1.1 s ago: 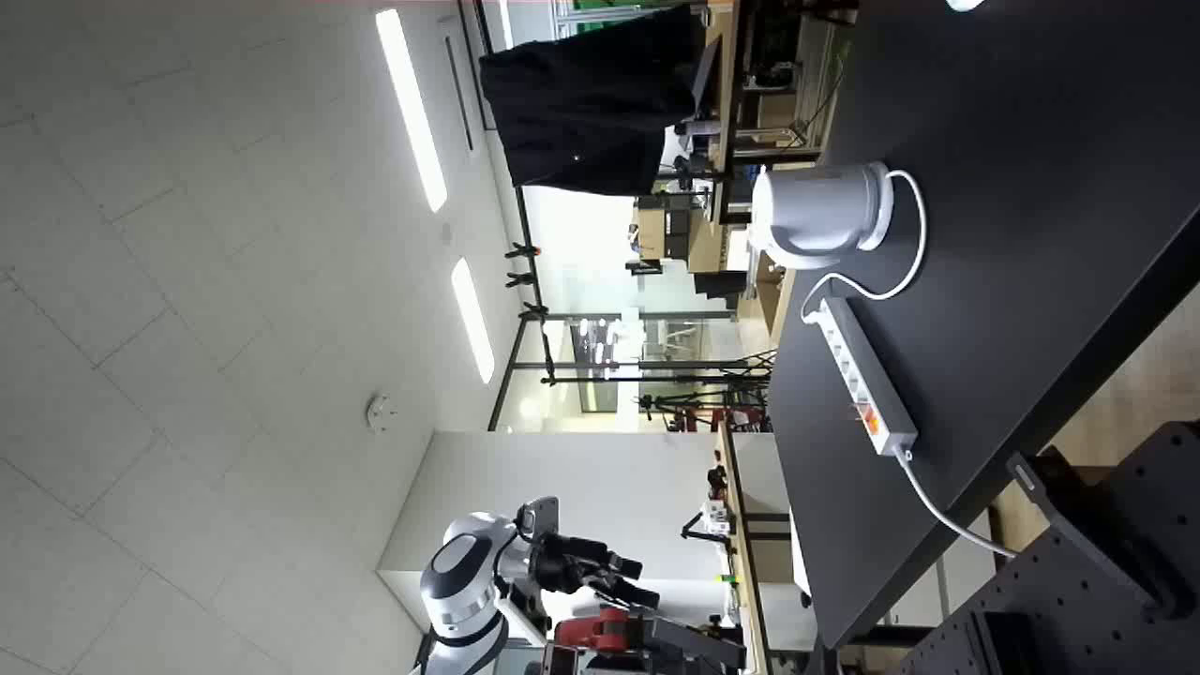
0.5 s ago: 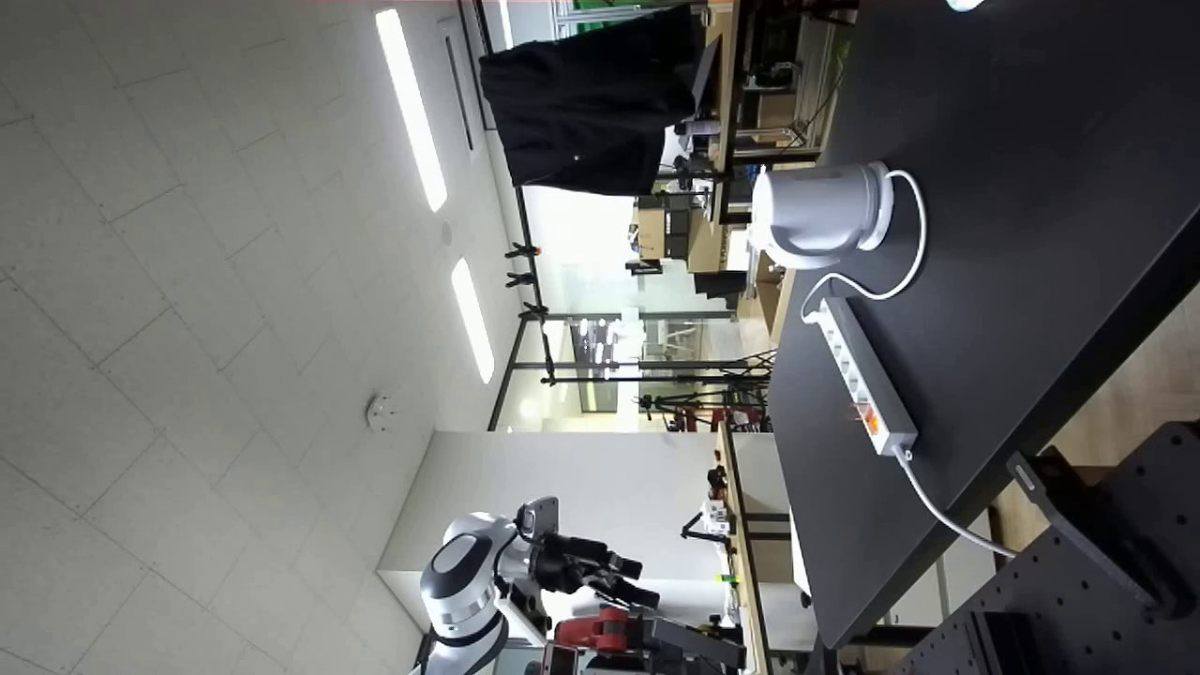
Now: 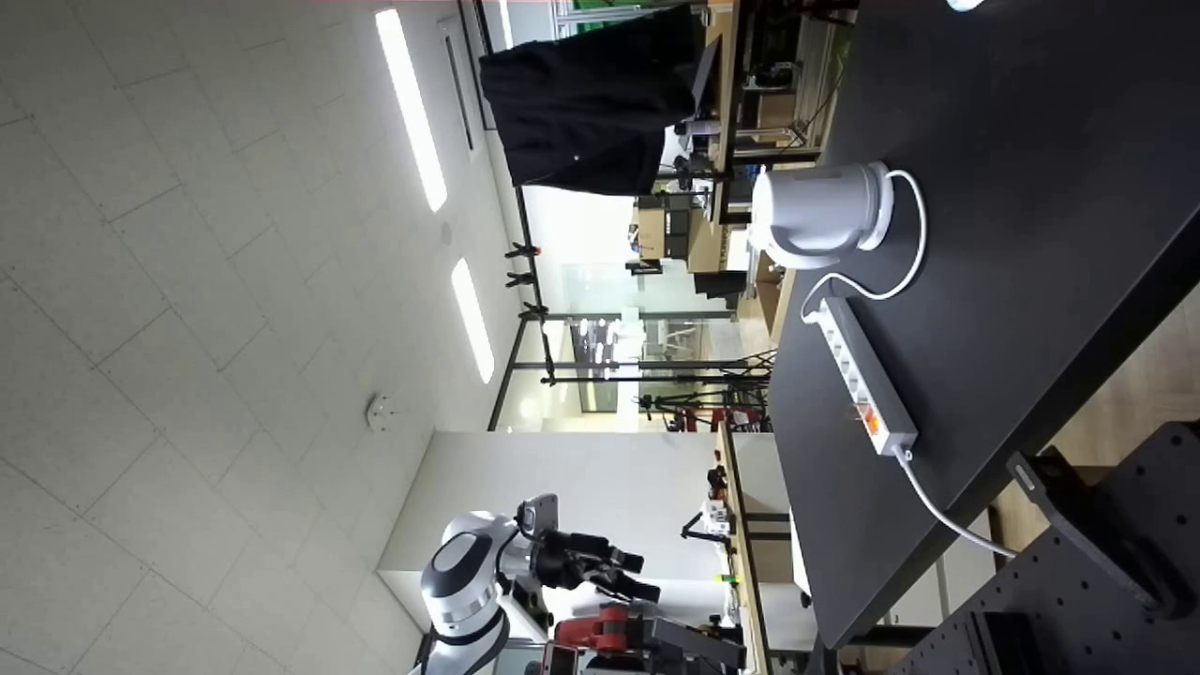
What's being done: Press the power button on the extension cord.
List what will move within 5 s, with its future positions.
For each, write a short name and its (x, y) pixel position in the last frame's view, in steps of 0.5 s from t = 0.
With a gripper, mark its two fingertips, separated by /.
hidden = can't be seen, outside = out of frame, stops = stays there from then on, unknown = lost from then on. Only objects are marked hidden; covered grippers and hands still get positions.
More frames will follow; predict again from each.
gripper: (642, 565)/(657, 595) (685, 506)/(690, 525) (732, 460)/(730, 466) (727, 444)/(727, 444) (728, 439)/(728, 439) (753, 422)/(753, 422) (767, 423)/(767, 423) (767, 423)/(767, 423) (769, 425)/(768, 425) (773, 431)/(772, 431) (783, 439)/(782, 439)

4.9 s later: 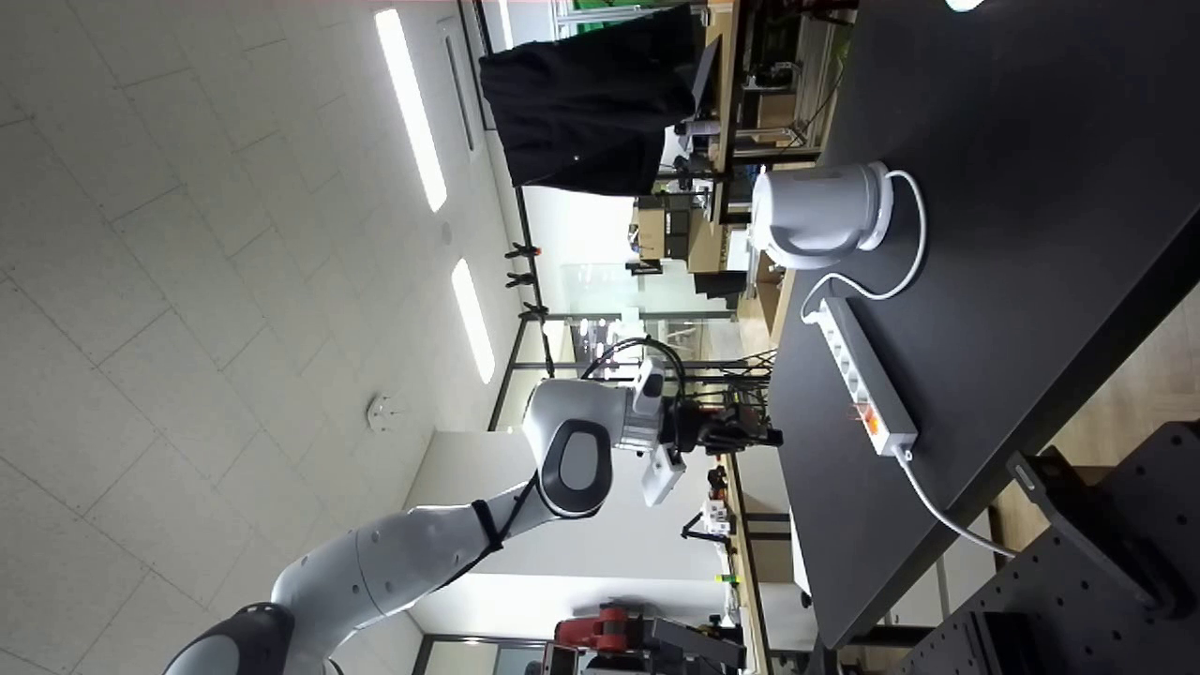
gripper: (781, 438)/(781, 438) (789, 436)/(789, 437) (810, 419)/(810, 419) (836, 422)/(836, 423) (860, 425)/(860, 425) (871, 423)/(871, 424) stops

